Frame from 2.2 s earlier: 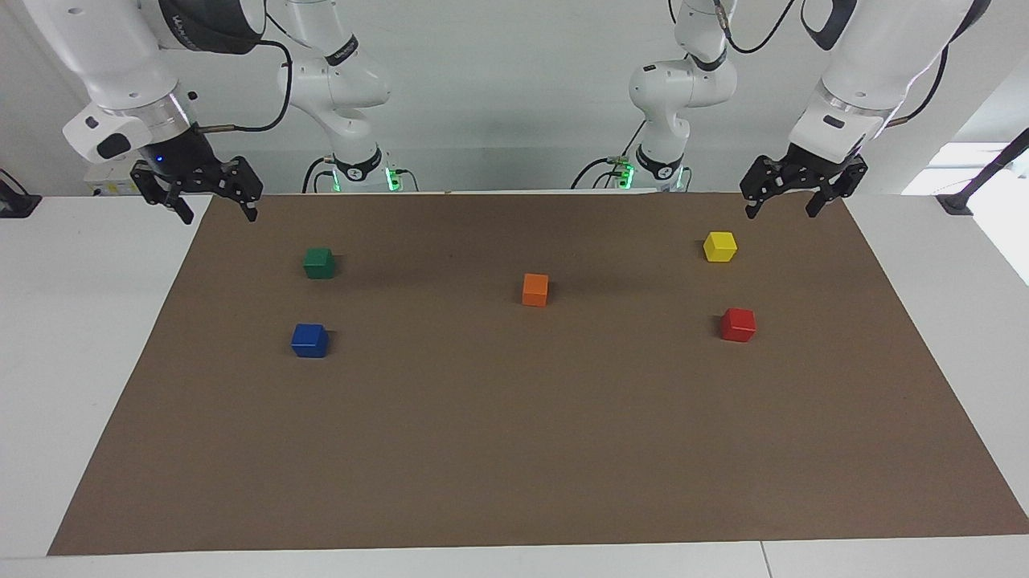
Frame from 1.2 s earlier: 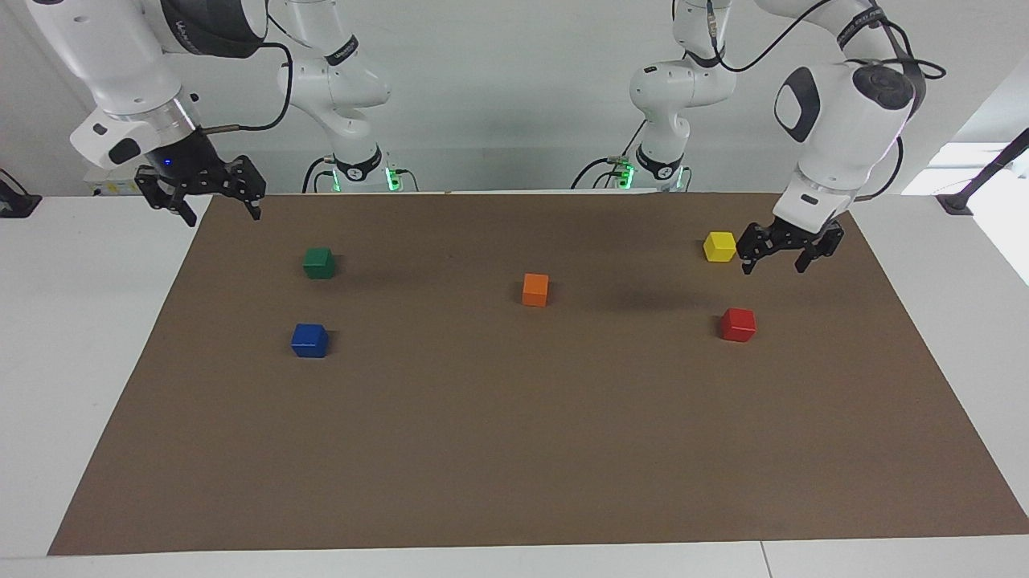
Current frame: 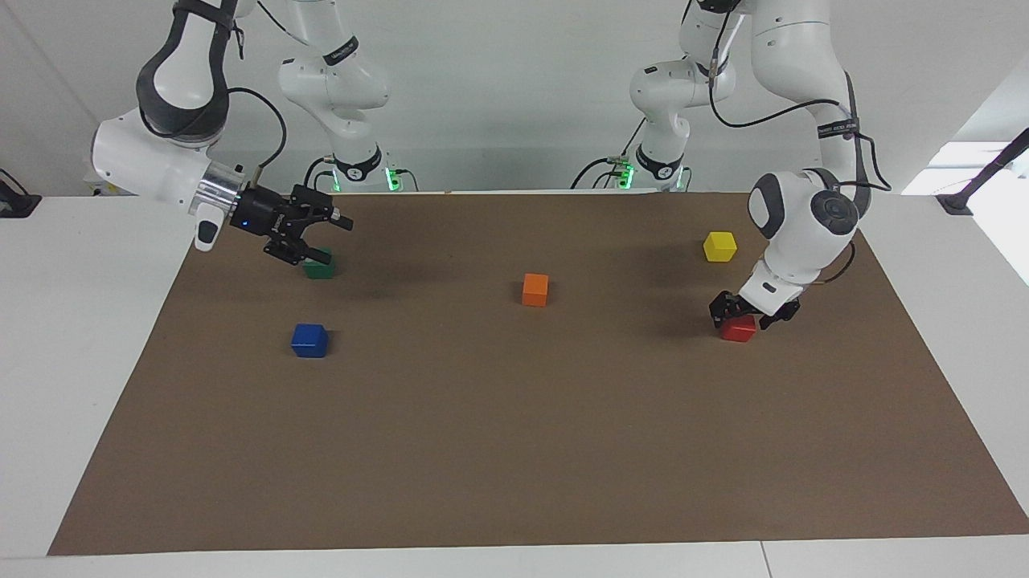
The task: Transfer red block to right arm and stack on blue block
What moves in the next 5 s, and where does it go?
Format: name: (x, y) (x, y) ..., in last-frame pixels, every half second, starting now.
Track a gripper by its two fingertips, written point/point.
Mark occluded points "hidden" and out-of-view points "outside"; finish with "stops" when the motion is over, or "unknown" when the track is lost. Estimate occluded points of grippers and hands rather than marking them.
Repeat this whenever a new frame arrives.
red block: (738, 324) (736, 323) (723, 253) (596, 165) (517, 171) (514, 172) (505, 167) (506, 169) (506, 171) (506, 173) (494, 185)
robot's left gripper: (719, 325)/(761, 325) (724, 328)/(747, 326) (718, 260)/(738, 250) (590, 175)/(602, 159) (515, 186)/(516, 165) (520, 187)/(514, 164) (510, 182)/(504, 161) (510, 183)/(503, 162) (511, 184)/(504, 163) (520, 186)/(509, 150) (612, 222)/(601, 187)
robot's right gripper: (331, 259)/(352, 228) (381, 238)/(380, 200) (437, 216)/(415, 181) (469, 202)/(438, 175) (499, 193)/(463, 173) (513, 191)/(475, 169) (525, 188)/(487, 168) (527, 179)/(495, 163) (522, 175)/(498, 163) (520, 176)/(496, 164) (509, 189)/(486, 176)

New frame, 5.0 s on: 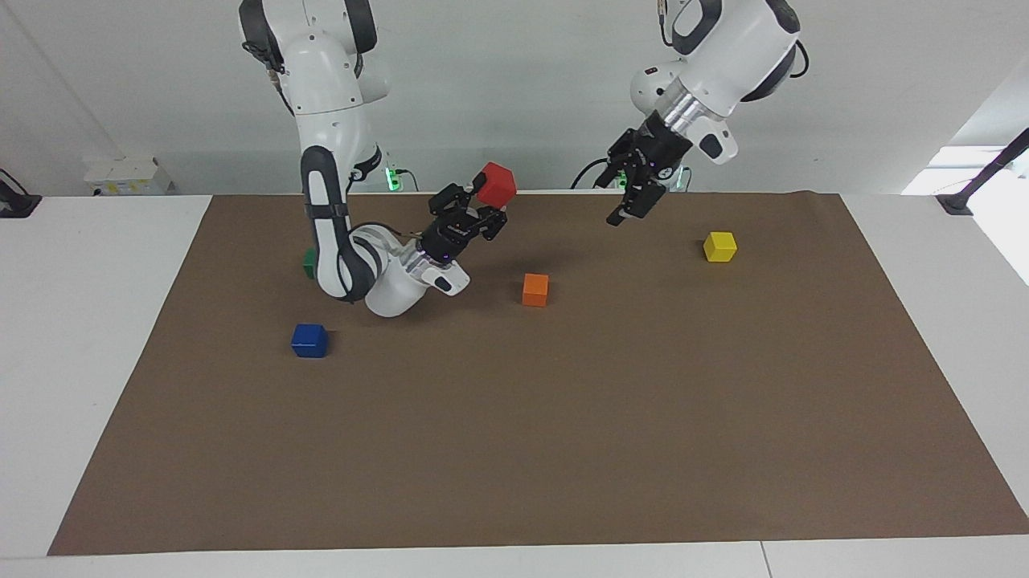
red block: (495, 185) (433, 190) (365, 190) (317, 218) (294, 261) (295, 292) (296, 313) (298, 328) stops
robot's left gripper: (610, 222)/(598, 186) (700, 251)/(713, 226) (739, 239)/(779, 225) (771, 254)/(818, 242) (767, 236)/(819, 227) (753, 228)/(805, 220) stops
robot's right gripper: (510, 189)/(487, 176) (450, 201)/(433, 182) (367, 187)/(371, 163) (304, 227)/(332, 214) (275, 267)/(309, 262) (284, 297)/(316, 294) (276, 319)/(307, 316) (283, 331)/(312, 329) (286, 334)/(314, 331) (274, 333)/(322, 329) (242, 306)/(298, 301)

